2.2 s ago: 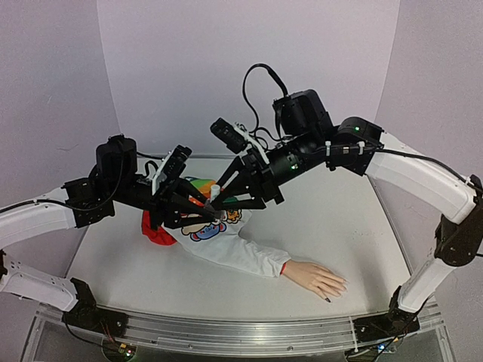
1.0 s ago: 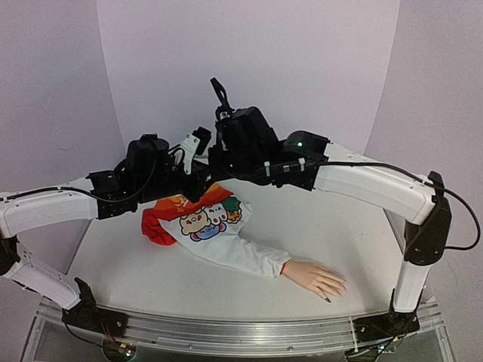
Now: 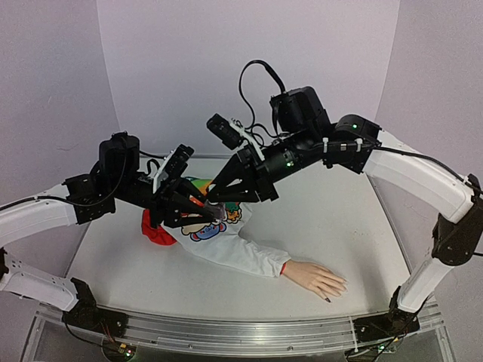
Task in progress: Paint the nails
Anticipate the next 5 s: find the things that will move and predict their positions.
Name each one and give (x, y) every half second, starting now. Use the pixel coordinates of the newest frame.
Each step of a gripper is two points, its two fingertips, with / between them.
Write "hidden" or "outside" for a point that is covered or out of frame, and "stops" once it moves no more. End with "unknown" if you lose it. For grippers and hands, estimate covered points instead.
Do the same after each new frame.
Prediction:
nail polish bottle with white cap: (214, 207) (216, 181) hidden (211, 192) (214, 201) (217, 191) (214, 171) (214, 184) (220, 201) (222, 204) (223, 207)
left gripper: (217, 218)/(212, 205) (220, 190)/(214, 182) (208, 176)/(203, 167) (214, 204)/(209, 192) (217, 212)/(212, 200) (221, 200)/(216, 190) (219, 179)/(211, 172) (217, 193)/(211, 185) (221, 212)/(217, 202) (223, 215)/(219, 204) (224, 217)/(220, 206)
right gripper: (207, 198)/(208, 189) (211, 173)/(209, 169) (204, 162)/(206, 156) (215, 171)/(226, 155) (207, 188)/(210, 179) (209, 182)/(209, 176) (218, 170)/(220, 161) (223, 183)/(226, 168) (224, 195)/(225, 180) (223, 196)/(225, 184) (221, 198)/(223, 189)

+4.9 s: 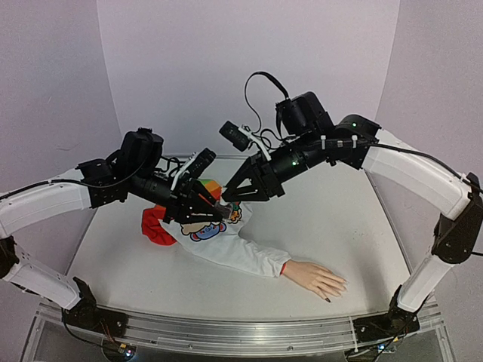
nail polish bottle with white cap: (223, 207) (222, 209) (221, 182) (245, 170) (325, 194) (361, 227) (357, 235) (352, 235) stops
left gripper: (224, 217)/(220, 206) (223, 219)/(219, 208) (224, 191)/(218, 183) (217, 183)/(200, 170) (207, 178)/(183, 163) (191, 162)/(163, 151) (189, 160)/(159, 149) (186, 160)/(157, 149) (169, 151)/(138, 146) (131, 132)/(100, 138) (117, 128)/(88, 135)
right gripper: (222, 198)/(224, 189) (219, 199)/(219, 194) (218, 173)/(219, 169) (245, 163)/(247, 158) (321, 188)/(325, 183) (358, 223)/(363, 220) (356, 230)/(361, 228) (352, 228)/(358, 225) (355, 206)/(367, 189) (390, 205)/(385, 177) (396, 205)/(390, 174)

